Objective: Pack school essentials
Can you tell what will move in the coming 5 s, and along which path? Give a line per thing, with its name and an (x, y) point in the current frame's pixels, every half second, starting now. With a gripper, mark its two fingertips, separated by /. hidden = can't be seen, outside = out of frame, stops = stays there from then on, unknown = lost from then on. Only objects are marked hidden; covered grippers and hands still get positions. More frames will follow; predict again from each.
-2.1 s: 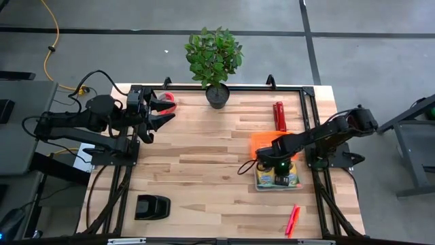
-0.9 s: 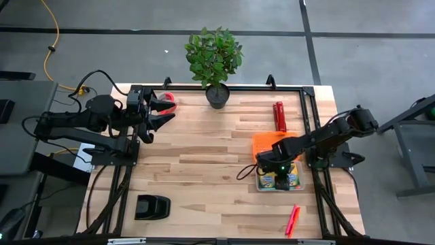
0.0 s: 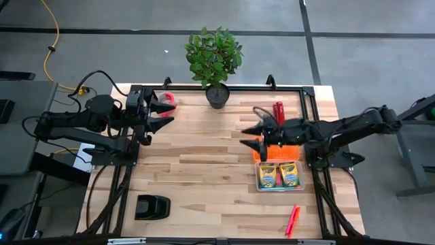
robot's right gripper: (240, 142)/(242, 134) (239, 133)/(240, 123) (241, 144)/(242, 136) (266, 210)/(269, 205) (282, 241)/(290, 239) (291, 224)/(297, 222) (289, 221)/(295, 220) (287, 222)/(293, 221) (282, 217)/(288, 216) (286, 220)/(292, 218) (289, 222)/(295, 220)

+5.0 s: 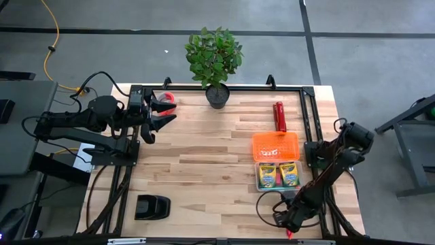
pink highlighter: (292, 220) (292, 219) (292, 218) (289, 216) (269, 202) (238, 168) (232, 139) (228, 120) (252, 149) (278, 179) (280, 182)
robot's left gripper: (176, 106)/(176, 115) (176, 105)/(176, 114) (176, 105)/(176, 114) (176, 105)/(176, 114) (176, 104)/(176, 113) (176, 105)/(176, 114) (178, 109)/(178, 118) (184, 111)/(184, 120) stops
robot's right gripper: (289, 222)/(295, 221) (285, 219)/(292, 217) (287, 218)/(292, 216) (288, 216)/(288, 216) (273, 211)/(273, 211) (232, 163)/(232, 163) (225, 123)/(225, 123) (227, 119)/(227, 119) (249, 155)/(249, 155) (286, 181)/(286, 181) (284, 181)/(284, 181)

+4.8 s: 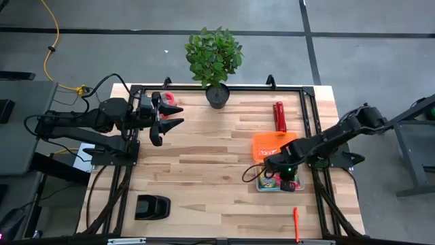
robot's right gripper: (285, 181)/(285, 181) (282, 183)/(282, 183) (280, 187)/(279, 180) (263, 190)/(264, 181) (226, 129)/(228, 120) (225, 127)/(226, 115) (226, 131)/(226, 121) (270, 189)/(276, 184) (292, 223)/(302, 220) (291, 230)/(301, 226) (292, 233)/(301, 229)

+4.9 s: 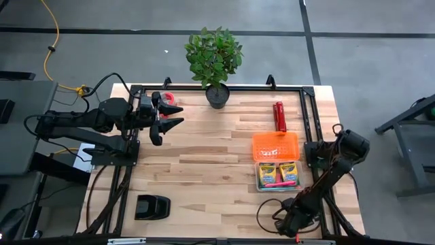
orange highlighter: (296, 225) (290, 220) (284, 216) (243, 162) (229, 129) (242, 137) (263, 161) (273, 173) (278, 180) stops
robot's right gripper: (293, 232)/(303, 228) (293, 229)/(298, 227) (287, 222)/(287, 222) (243, 170)/(243, 170) (228, 125)/(228, 125) (229, 129)/(229, 129) (263, 160)/(263, 160) (288, 176)/(288, 176) (286, 179)/(286, 179) (287, 182)/(286, 178) (269, 170)/(268, 161)

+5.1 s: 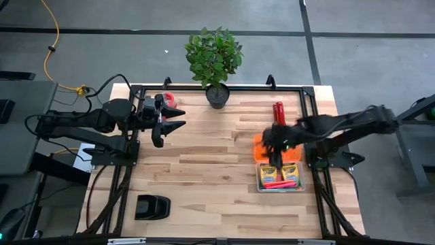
clear pencil box with orange lid: (279, 162) (279, 162) (279, 162) (279, 162) (279, 162) (278, 162) (276, 160) (269, 151) (266, 140) (265, 137) (262, 142)
teal pen: (279, 189) (279, 189) (279, 189) (279, 189) (279, 189) (279, 189) (275, 187) (257, 174) (253, 160) (255, 155) (253, 161)
pink highlighter: (281, 185) (281, 185) (281, 185) (281, 185) (281, 185) (280, 186) (276, 184) (259, 173) (255, 159) (257, 154) (255, 159)
orange highlighter: (279, 183) (279, 183) (279, 183) (279, 183) (279, 183) (278, 183) (275, 181) (258, 169) (255, 156) (257, 152) (255, 157)
robot's left gripper: (185, 113)/(186, 122) (185, 114)/(185, 122) (185, 114)/(185, 122) (185, 113)/(185, 122) (185, 113)/(185, 122) (185, 114)/(185, 122) (185, 115)/(186, 123) (185, 113)/(186, 122) (185, 112)/(186, 121) (200, 123)/(201, 131) (221, 143)/(223, 151)
robot's right gripper: (263, 159)/(263, 150) (249, 124)/(250, 117) (247, 123)/(250, 117) (274, 141)/(275, 133) (272, 138)/(272, 133) (271, 138)/(271, 134) (270, 132)/(270, 132) (273, 119)/(273, 119) (273, 116)/(273, 116) (272, 113)/(272, 113) (267, 120)/(267, 120)

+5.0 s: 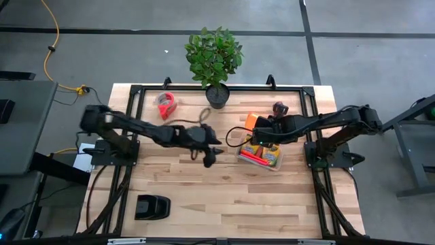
clear pencil box with orange lid: (262, 142) (262, 143) (261, 142) (259, 146) (257, 150) (257, 150) (257, 149) (255, 150) (259, 149) (260, 150) (262, 153)
robot's left gripper: (221, 143)/(223, 151) (237, 164)/(237, 165) (239, 159)/(239, 159) (239, 158)/(239, 158) (239, 158)/(239, 158) (229, 162)/(229, 162) (211, 141)/(211, 141) (194, 126)/(194, 126) stops
robot's right gripper: (267, 120)/(267, 120) (266, 120)/(266, 120) (264, 122)/(264, 122) (257, 135)/(257, 135) (254, 147)/(254, 147) (258, 151)/(258, 151) (247, 151)/(247, 151) (250, 149)/(250, 149) (252, 145)/(252, 145) (249, 127)/(249, 127) (245, 133)/(245, 133)

